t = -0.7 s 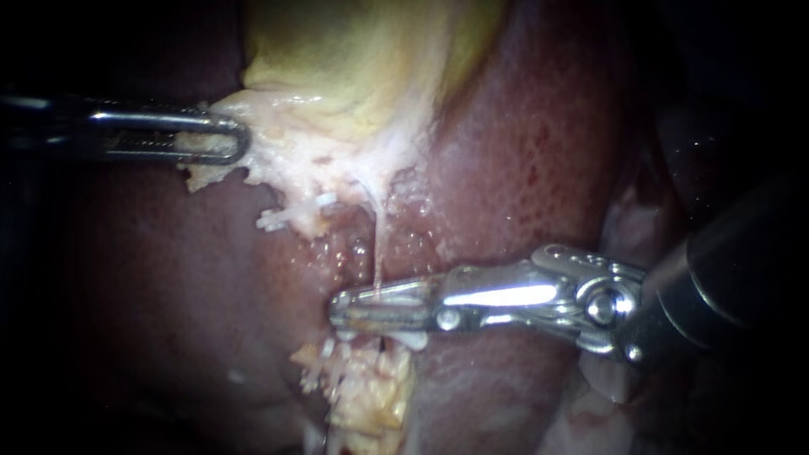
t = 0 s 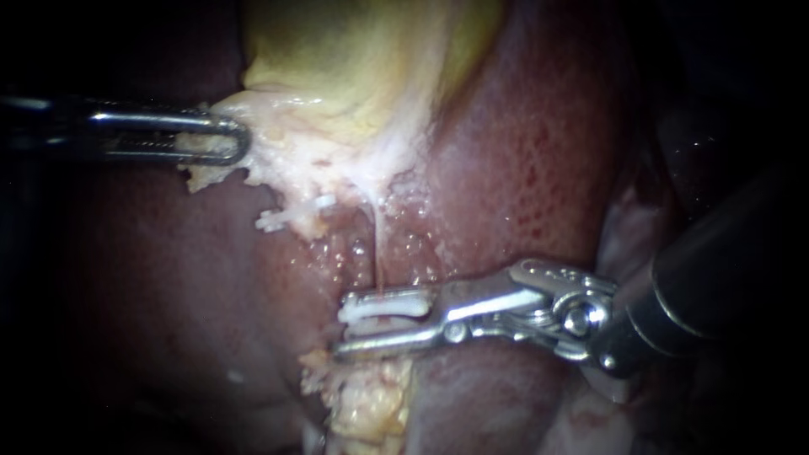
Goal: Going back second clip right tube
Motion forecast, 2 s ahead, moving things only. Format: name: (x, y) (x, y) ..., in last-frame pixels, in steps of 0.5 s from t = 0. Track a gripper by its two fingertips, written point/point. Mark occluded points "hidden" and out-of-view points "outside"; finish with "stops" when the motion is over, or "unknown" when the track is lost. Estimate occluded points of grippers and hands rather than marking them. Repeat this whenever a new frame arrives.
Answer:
white surgical clip: (383, 306) (383, 287) (382, 276) stops
white surgical clip: (383, 330) (384, 314) (386, 304) stops
right gripper: (344, 297)/(336, 350) (375, 276)/(354, 327) (409, 255)/(391, 314) (452, 235)/(450, 310) (480, 221)/(480, 302)

